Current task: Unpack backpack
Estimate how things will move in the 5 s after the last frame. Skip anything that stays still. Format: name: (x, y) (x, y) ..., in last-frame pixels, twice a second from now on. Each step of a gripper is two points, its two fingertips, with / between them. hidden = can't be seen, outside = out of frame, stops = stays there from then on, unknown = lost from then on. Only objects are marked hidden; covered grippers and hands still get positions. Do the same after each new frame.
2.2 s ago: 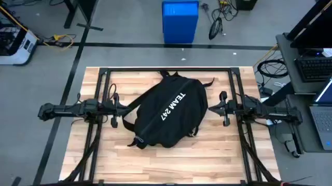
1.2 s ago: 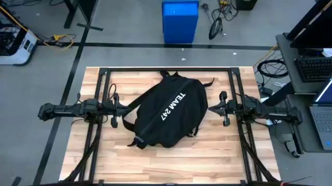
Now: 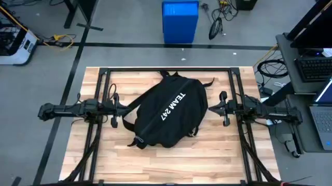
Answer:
left gripper: (131, 108)/(131, 110) (131, 108)/(131, 110) (131, 108)/(131, 110) (131, 108)/(131, 110) (131, 108)/(131, 110) (131, 108)/(131, 110) (131, 108)/(131, 110) (131, 108)/(131, 110) (131, 108)/(131, 109) (131, 107)/(131, 108) (118, 103)/(118, 104)

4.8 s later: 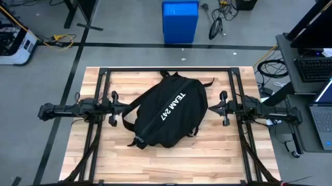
left gripper: (131, 106)/(131, 107) (100, 97)/(100, 99) (85, 87)/(85, 88) (129, 88)/(129, 89) (146, 99)/(146, 100) (155, 112)/(155, 114) (148, 101)/(149, 103) (144, 99)/(145, 100) (142, 106)/(143, 107) (138, 114)/(138, 115) (134, 115)/(135, 116)
right gripper: (208, 108)/(208, 109) (208, 108)/(208, 109) (208, 108)/(208, 109) (208, 108)/(208, 109) (210, 106)/(210, 107) (212, 104)/(212, 105) (242, 83)/(242, 85) (218, 71)/(218, 72) (185, 88)/(185, 90) (167, 103)/(168, 107) (160, 108)/(164, 116)

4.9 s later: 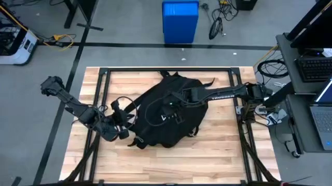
left gripper: (134, 115)/(135, 116) (134, 114)/(134, 116) (133, 114)/(134, 116) (133, 123)/(133, 125) (132, 139)/(133, 141) (129, 139)/(132, 145) (130, 136)/(139, 149) (132, 138)/(138, 148) (134, 139)/(136, 143) (135, 138)/(137, 141) (136, 138)/(137, 140)
right gripper: (161, 107)/(164, 115) (158, 111)/(162, 120) (157, 115)/(160, 120) stops

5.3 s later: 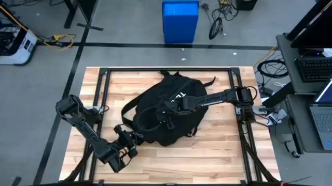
left gripper: (136, 138)/(137, 139) (136, 138)/(137, 139) (136, 138)/(137, 139) (136, 138)/(137, 139) (136, 138)/(137, 139) (136, 138)/(137, 139) (137, 138)/(138, 139) (137, 138)/(138, 139) (137, 138)/(138, 139) (134, 143)/(135, 144) (132, 146)/(133, 147)
right gripper: (157, 115)/(160, 120) (149, 130)/(153, 139) (146, 133)/(149, 142) (144, 133)/(147, 141) (142, 133)/(145, 140) (142, 135)/(143, 138) (143, 135)/(144, 136) (146, 133)/(147, 134) (152, 129)/(153, 130) (166, 113)/(167, 115) (180, 101)/(181, 102)

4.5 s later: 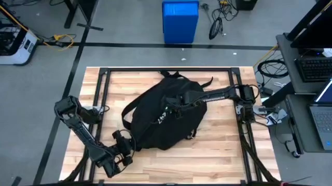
left gripper: (134, 143)/(135, 144) (132, 146)/(133, 147) (131, 149)/(132, 150) (130, 149)/(131, 150) (130, 149)/(131, 150) (131, 149)/(132, 150) (131, 149)/(132, 150) (131, 148)/(132, 149) stops
right gripper: (166, 113)/(167, 115) (180, 101)/(181, 102) (194, 89)/(195, 90) (197, 87)/(199, 87) (186, 95)/(188, 97) (175, 102)/(178, 107) (164, 110)/(168, 117) (162, 105)/(166, 112) (162, 101)/(165, 108) (163, 105)/(165, 107) (165, 112)/(166, 114)

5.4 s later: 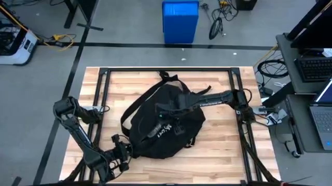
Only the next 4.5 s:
black backpack: (165, 121) (167, 128) (168, 130) stops
left gripper: (134, 148)/(135, 149) (134, 150)/(135, 151) (132, 147)/(133, 150) (129, 144)/(132, 150) (127, 136)/(130, 145) (142, 132)/(146, 141) (154, 131)/(157, 138) (159, 129)/(161, 133) (158, 125)/(160, 127) (155, 123)/(157, 124)
right gripper: (165, 121)/(167, 123) (166, 137)/(168, 139) (167, 142)/(169, 144) (168, 144)/(169, 146) (168, 148)/(170, 150) stops

